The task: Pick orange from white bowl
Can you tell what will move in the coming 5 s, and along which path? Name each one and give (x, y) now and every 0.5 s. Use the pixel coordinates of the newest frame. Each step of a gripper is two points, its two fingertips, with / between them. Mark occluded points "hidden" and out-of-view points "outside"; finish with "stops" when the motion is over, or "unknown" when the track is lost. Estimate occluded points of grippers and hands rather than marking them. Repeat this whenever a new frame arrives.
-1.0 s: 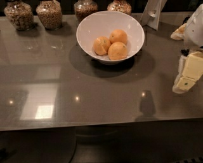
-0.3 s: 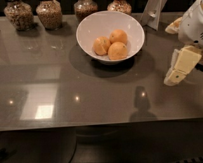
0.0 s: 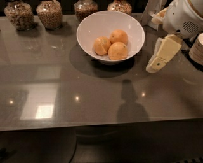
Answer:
white robot gripper with cream fingers: (150, 70)/(153, 20) (130, 61)/(137, 17) (129, 61)/(138, 17) (125, 62)/(144, 24) (122, 57)/(145, 24) (117, 51)/(141, 22) (106, 45)/(130, 21) (101, 43)/(124, 22) (102, 42)/(124, 26) (104, 45)/(125, 30) (104, 49)/(125, 34)

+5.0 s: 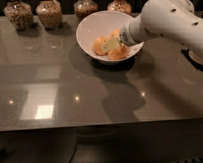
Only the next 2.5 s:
white robot gripper with cream fingers: (104, 49)/(125, 34) (104, 54)/(124, 39) (106, 57)/(124, 43) (109, 56)/(124, 44) (109, 56)/(124, 45) (109, 55)/(125, 44)

